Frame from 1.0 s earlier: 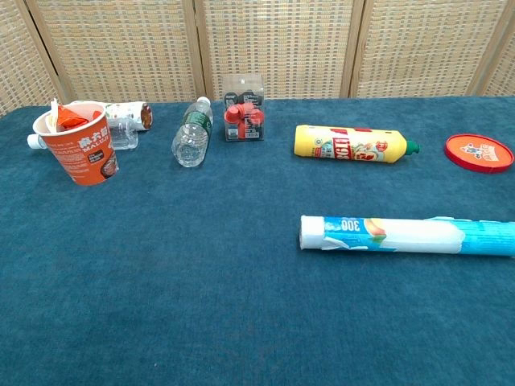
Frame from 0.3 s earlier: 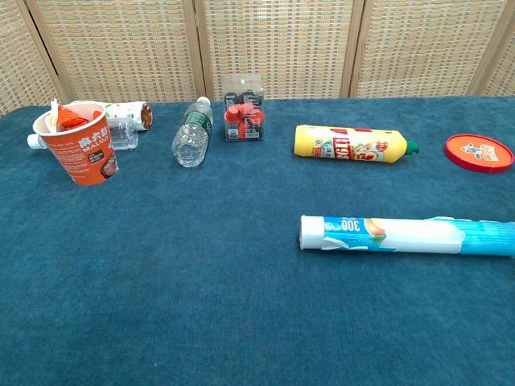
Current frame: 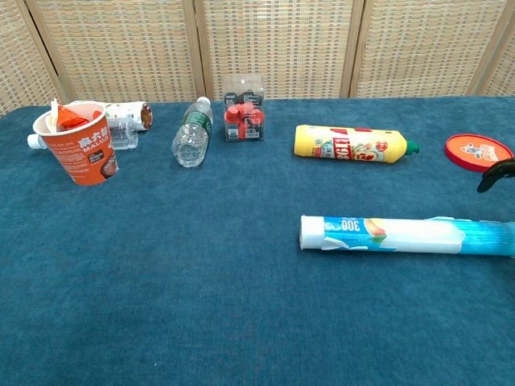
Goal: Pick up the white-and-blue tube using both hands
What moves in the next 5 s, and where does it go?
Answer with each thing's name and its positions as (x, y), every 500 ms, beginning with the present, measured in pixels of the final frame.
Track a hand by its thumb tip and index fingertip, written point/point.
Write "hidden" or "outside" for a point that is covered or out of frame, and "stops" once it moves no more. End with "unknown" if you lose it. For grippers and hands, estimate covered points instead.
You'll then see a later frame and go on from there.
white-and-blue tube: (415, 236) (415, 236) (403, 221) (352, 178) (297, 161) (278, 171) (287, 162) (290, 162) (292, 160) (297, 155) (295, 140)
left robot hand: outside outside outside outside (61, 136)/(101, 35) (175, 161)/(208, 71) (187, 175)/(216, 89) (222, 195)/(244, 117) (257, 211)/(269, 152) (268, 194)/(267, 148) (260, 170)/(262, 125)
right robot hand: (513, 244)/(479, 191) (487, 266)/(455, 217) (459, 248)/(445, 209) (411, 207)/(398, 163) (356, 183)/(345, 144) (331, 175)/(323, 136) (338, 162)/(332, 125) (338, 164)/(336, 126) (342, 158)/(339, 120) (354, 154)/(349, 112) (361, 167)/(352, 112)

